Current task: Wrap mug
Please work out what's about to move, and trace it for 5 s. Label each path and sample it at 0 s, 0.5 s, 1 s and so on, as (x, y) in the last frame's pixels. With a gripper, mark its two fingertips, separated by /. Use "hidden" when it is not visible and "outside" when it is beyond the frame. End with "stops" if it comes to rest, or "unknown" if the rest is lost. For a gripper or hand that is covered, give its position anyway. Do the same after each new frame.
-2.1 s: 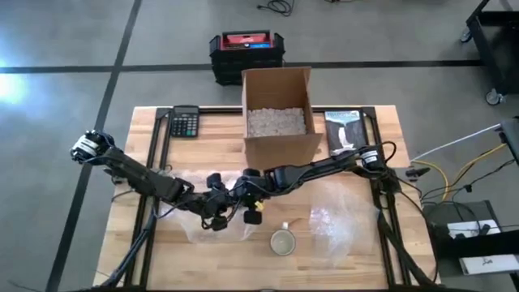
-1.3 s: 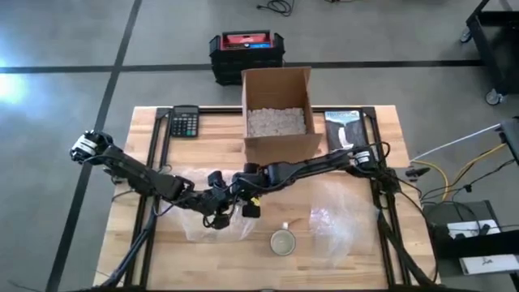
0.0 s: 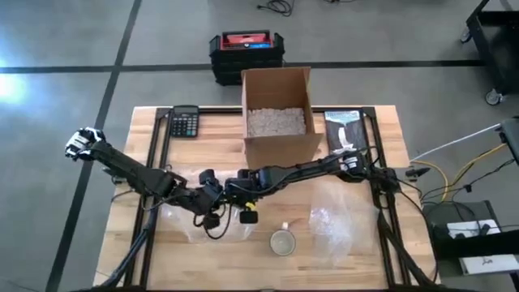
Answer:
bubble wrap sheet: (210, 205) (210, 205) (210, 205) (215, 205) (229, 203) (234, 202) (235, 202) stops
left gripper: (225, 191)/(228, 204) (200, 191)/(203, 207) (183, 198)/(184, 213) (189, 205)/(190, 210) (213, 195)/(214, 198) (244, 197)/(245, 200) (247, 197)/(247, 200) (246, 195)/(246, 204) (217, 185)/(220, 199) (227, 197)/(227, 204) (236, 197)/(236, 203)
right gripper: (225, 191)/(225, 199) (238, 183)/(241, 197) (262, 190)/(263, 205) (265, 193)/(265, 210) (255, 192)/(255, 208) (255, 192)/(255, 208) (242, 195)/(242, 200) (240, 195)/(240, 200) (240, 195)/(240, 200) (240, 195)/(240, 200) (237, 192)/(237, 197)

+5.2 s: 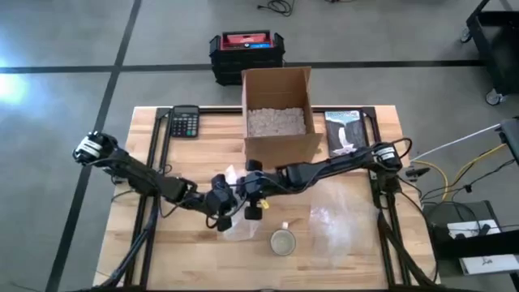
left gripper: (239, 196)/(240, 201) (237, 195)/(238, 201) (229, 192)/(231, 199) (239, 193)/(240, 198) (239, 194)/(240, 198) (232, 204)/(232, 214) (234, 205)/(234, 213) (239, 199)/(240, 204) stops

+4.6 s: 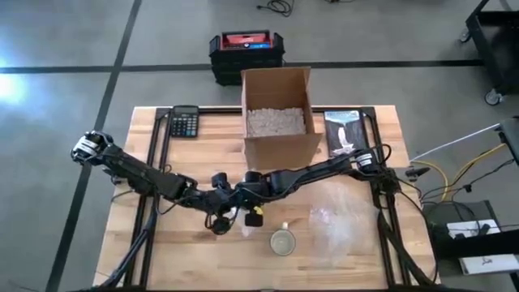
left gripper: (239, 199)/(240, 204) (241, 196)/(242, 200) (243, 193)/(244, 197) (244, 192)/(245, 196) (244, 192)/(245, 196) (244, 192)/(245, 196) (244, 192)/(245, 196) (244, 192)/(244, 196) (239, 192)/(240, 196) (235, 190)/(236, 194) (231, 187)/(232, 192)
right gripper: (234, 195)/(234, 204) (234, 189)/(234, 201) (234, 183)/(234, 197) (233, 185)/(233, 199) (229, 189)/(230, 203) (228, 196)/(229, 207) (229, 197)/(230, 207) (232, 191)/(233, 202) (228, 191)/(230, 201) (225, 190)/(227, 199) (223, 188)/(224, 197)

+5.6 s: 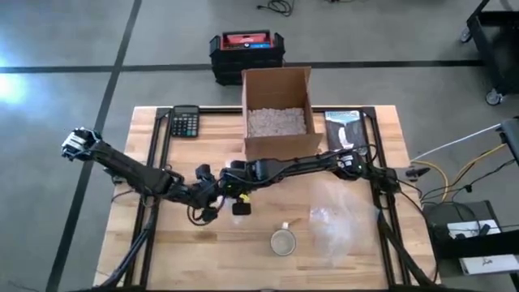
bubble wrap sheet: (235, 194) (233, 192) (231, 189) (232, 196) (234, 201) (236, 202) stops
left gripper: (226, 184)/(228, 189) (229, 186)/(230, 191) (232, 189)/(232, 194) (233, 190)/(233, 195) (233, 192)/(234, 197) (234, 200)/(233, 209) (234, 202)/(233, 214) (233, 196)/(232, 210) (238, 196)/(237, 210) (242, 204)/(242, 209) (240, 204)/(239, 209)
right gripper: (220, 186)/(221, 195) (223, 182)/(224, 192) (227, 178)/(227, 188) (229, 190)/(229, 197) (232, 190)/(232, 197) (234, 190)/(234, 196) (236, 192)/(236, 197) (238, 194)/(238, 200) stops

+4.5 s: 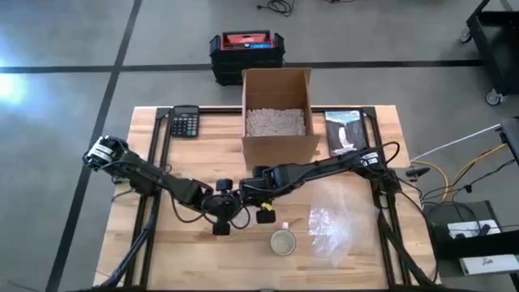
tan mug: hidden hidden (226, 207) (226, 207) (226, 208) (228, 208) (229, 208) (251, 148) (273, 88) hidden hidden
bubble wrap sheet: (240, 204) (239, 204) (229, 208) (226, 209) (226, 208) (226, 207) (227, 206) (248, 145) (269, 84) (272, 104) (272, 118)
left gripper: (242, 204)/(242, 209) (240, 204)/(239, 209) (216, 204)/(216, 209) (208, 206)/(207, 209) stops
right gripper: (239, 196)/(239, 201) (239, 196)/(239, 201) (231, 196)/(231, 208) (222, 205)/(229, 222) (222, 207)/(230, 223) (224, 206)/(231, 222) (225, 205)/(233, 220) (249, 146)/(249, 162) (272, 88)/(264, 104) (266, 97)/(259, 113) (267, 99)/(259, 116)

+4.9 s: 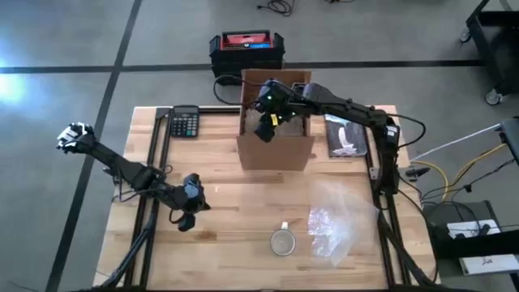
bubble wrap sheet: (341, 221) (341, 221) (341, 221) (340, 221) (340, 221) (323, 220) (307, 220) (296, 218) (292, 216) (285, 211) (281, 207)
left gripper: (210, 206)/(209, 209) (212, 207)/(212, 210) (215, 208)/(214, 211) (217, 210)/(217, 213) (220, 212)/(219, 214) (226, 204)/(226, 208) (233, 196)/(233, 202) (238, 189)/(238, 202) (234, 182)/(234, 198) (226, 178)/(226, 192) (229, 183)/(229, 193)
right gripper: (265, 99)/(256, 116) (276, 97)/(268, 114) (288, 141)/(283, 154) (300, 184)/(297, 193) (312, 228)/(311, 232) (293, 216)/(292, 220) (273, 204)/(272, 208) (258, 194)/(258, 198) (250, 196)/(250, 200) (235, 203)/(238, 211) (253, 199)/(255, 212)

